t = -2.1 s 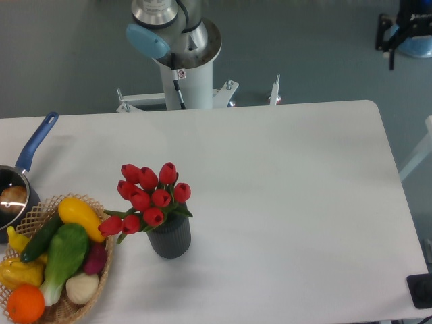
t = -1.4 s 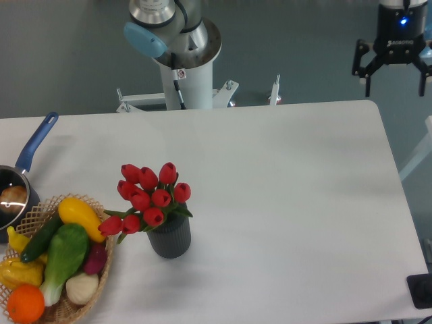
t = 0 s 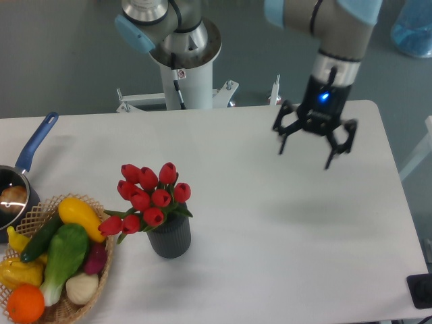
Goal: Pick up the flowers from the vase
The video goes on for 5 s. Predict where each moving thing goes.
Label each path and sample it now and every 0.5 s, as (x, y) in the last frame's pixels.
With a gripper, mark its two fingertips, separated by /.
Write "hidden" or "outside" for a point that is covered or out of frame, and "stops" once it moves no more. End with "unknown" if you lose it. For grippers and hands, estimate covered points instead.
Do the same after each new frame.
gripper: (325, 165)/(283, 152) (273, 196)/(236, 173) (230, 206)/(197, 178) (205, 207)/(175, 177) (192, 206)/(163, 174) (186, 209)/(158, 177) (194, 211)/(165, 179) (193, 213)/(165, 181) (184, 216)/(156, 184) (170, 220)/(144, 186) (161, 217)/(146, 197)

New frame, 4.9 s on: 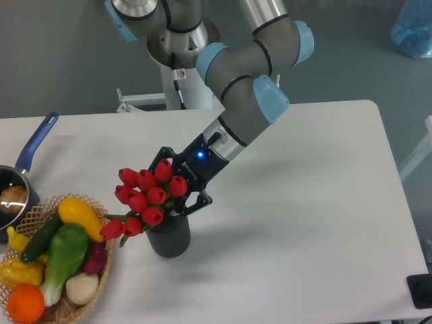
red tulip bouquet: (147, 203) (147, 205) (146, 200) (146, 190) (149, 178) (147, 166) (140, 144) (142, 124) (184, 103) (270, 96) (345, 107)
gripper: (163, 218)/(145, 195) (160, 216)/(147, 198) (158, 213)/(146, 197) (156, 205)/(142, 187) (163, 196)/(148, 179) (158, 186)/(143, 168) (150, 169)/(134, 151) (150, 150)/(133, 131) (181, 125)/(161, 108) (288, 118)/(263, 105) (352, 129)/(328, 122)

